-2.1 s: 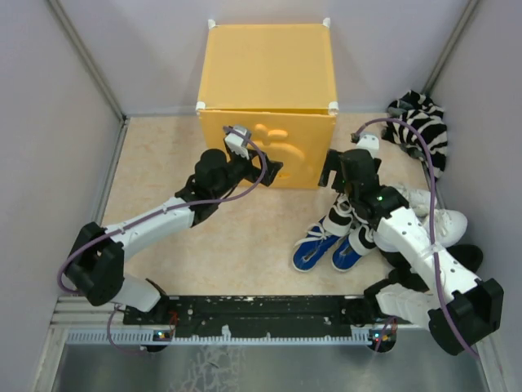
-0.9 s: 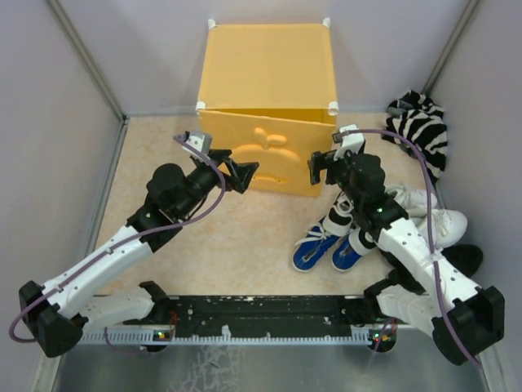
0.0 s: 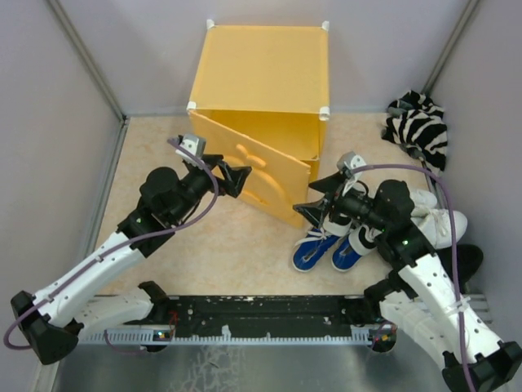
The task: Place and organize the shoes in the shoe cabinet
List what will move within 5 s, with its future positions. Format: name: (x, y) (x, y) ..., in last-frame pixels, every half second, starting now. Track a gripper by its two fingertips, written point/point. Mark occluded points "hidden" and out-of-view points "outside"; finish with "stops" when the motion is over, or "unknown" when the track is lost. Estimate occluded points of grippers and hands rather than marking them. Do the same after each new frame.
yellow cabinet door: (251, 169) (240, 182) (223, 194) (201, 198) (180, 198) (171, 194) (159, 189) (151, 185) (146, 182) stops
robot's left gripper: (224, 156)/(250, 167) (204, 146)/(230, 160) (205, 149)/(230, 166) (195, 144)/(221, 164) (192, 147)/(217, 170) (210, 158)/(231, 182) (221, 168)/(238, 196) (223, 172)/(239, 200) (226, 173)/(242, 201) (227, 175)/(244, 201) (220, 172)/(239, 198)
robot's right gripper: (293, 205)/(308, 185) (299, 233)/(308, 211) (280, 220)/(280, 220) (219, 237)/(220, 237) (233, 217)/(237, 213) (347, 174)/(374, 180) (391, 165)/(414, 178) (383, 179)/(395, 186) (365, 187)/(384, 196) (361, 197)/(374, 202) (365, 196)/(367, 196)

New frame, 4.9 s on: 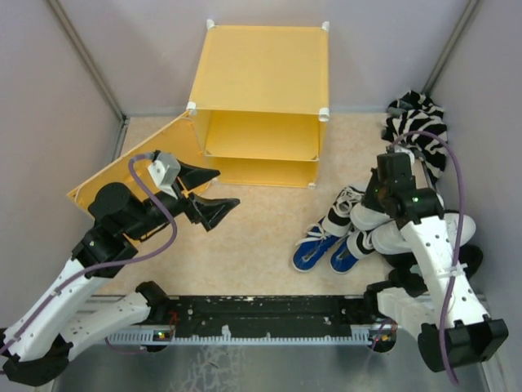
white sneaker: (396, 209) (346, 206) (276, 223) (260, 232) (260, 234) (260, 234) (261, 234) (264, 234) (272, 220) (271, 166) (263, 140)
robot's left gripper: (221, 173)/(239, 198) (206, 165)/(228, 189) (176, 160)/(201, 182) (172, 161)/(198, 181) (219, 200)/(242, 208) (233, 246)/(254, 246) (238, 255)/(255, 250) (247, 257)/(250, 256) (251, 240)/(251, 240) (244, 195)/(244, 195) (238, 165)/(238, 165)
robot's right gripper: (365, 199)/(367, 200) (320, 205)/(322, 205) (242, 247)/(244, 246) (244, 255)/(264, 237) (308, 207)/(336, 202) (343, 193)/(372, 194) (346, 199)/(374, 199) (346, 204)/(374, 203) (349, 203)/(378, 202) (344, 197)/(371, 195) (338, 192)/(366, 190)

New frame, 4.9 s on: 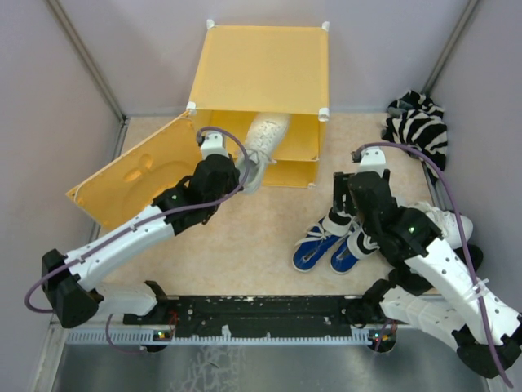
white sneaker: (264, 142) (256, 128) (255, 122) (255, 120) stops
white sneaker: (424, 228) (424, 228) (424, 228) (424, 228) (424, 228) (424, 228) (424, 228) (424, 228) (424, 228) (416, 225) (339, 198)
robot's left gripper: (238, 171)/(238, 171) (233, 143)/(233, 143) (234, 139)/(234, 139) (229, 130)/(236, 128) (223, 124)/(247, 116) (220, 150)/(246, 149) (228, 179)/(251, 182) (222, 177)/(244, 180) (222, 179)/(244, 183) (221, 179)/(242, 182) (216, 172)/(239, 175)
robot's right gripper: (339, 192)/(366, 190) (338, 191)/(365, 189) (339, 194)/(366, 192) (340, 198)/(366, 196) (338, 199)/(367, 197) (362, 199)/(395, 203) (374, 203)/(405, 209) (376, 205)/(403, 212) (374, 214)/(396, 222) (384, 217)/(387, 218) (301, 220)/(304, 219)

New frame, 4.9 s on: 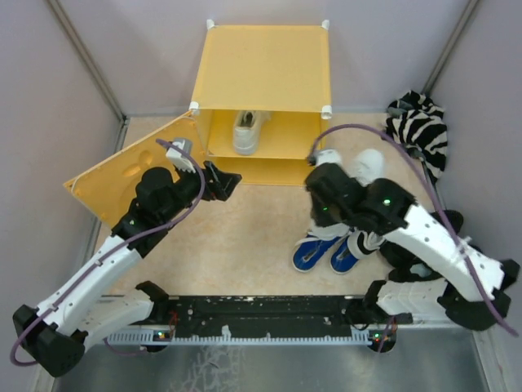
white sneaker: (348, 196) (285, 208) (271, 224) (263, 234) (263, 234) (264, 233) (266, 233) (265, 222) (269, 204) (283, 181) (288, 171)
robot's left gripper: (218, 172)/(240, 176) (202, 179)/(227, 181) (195, 177)/(221, 179) (194, 178)/(220, 179) (196, 179)/(222, 181) (189, 182)/(215, 184) stops
robot's right gripper: (314, 213)/(317, 212) (264, 237)/(266, 235) (251, 245)/(253, 243) (246, 248)/(261, 236) (244, 267)/(271, 257) (249, 263)/(276, 257) (262, 258)/(265, 257) (272, 249)/(277, 248) (280, 217)/(287, 215) (298, 176)/(305, 175) (304, 157)/(311, 156)

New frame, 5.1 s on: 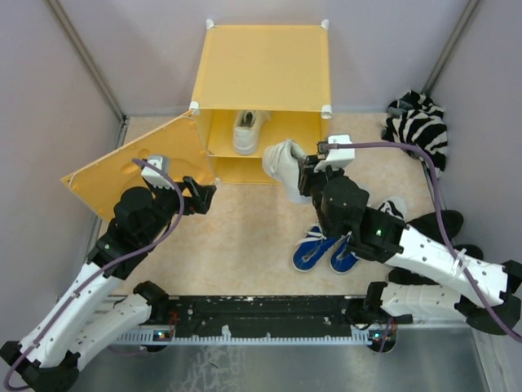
white sneaker: (289, 169) (282, 226) (263, 235) (269, 257) (249, 265) (249, 265) (248, 266) (247, 266) (248, 266) (252, 256) (266, 201)
robot's right gripper: (303, 157)/(310, 157) (286, 209)/(292, 207) (257, 222)/(263, 220) (277, 269)/(292, 266) (266, 286)/(283, 275) (262, 282)/(286, 270) (256, 286)/(279, 276) (250, 284)/(273, 276) (250, 285)/(266, 279) (267, 271)/(269, 270) (294, 219)/(296, 219)

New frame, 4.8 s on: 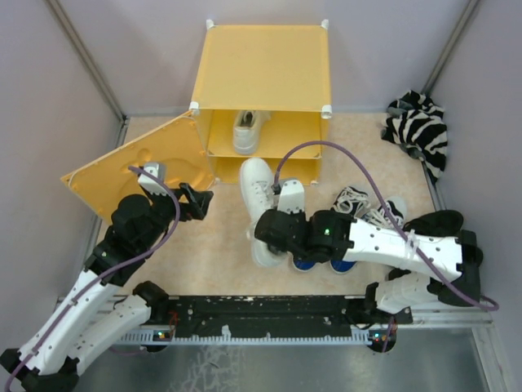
white sneaker: (263, 212) (273, 179) (283, 146) (284, 133) (286, 134) (286, 134) (287, 134) (287, 129) (288, 122) (288, 116) (288, 116)
robot's right gripper: (280, 232)/(282, 231) (301, 193)/(303, 192) (297, 161)/(299, 161) (290, 141)/(300, 142) (278, 129)/(300, 132) (283, 143)/(308, 140) (287, 183)/(307, 180) (281, 169)/(299, 168) (285, 148)/(301, 148) (281, 153)/(299, 152) (281, 172)/(301, 171)

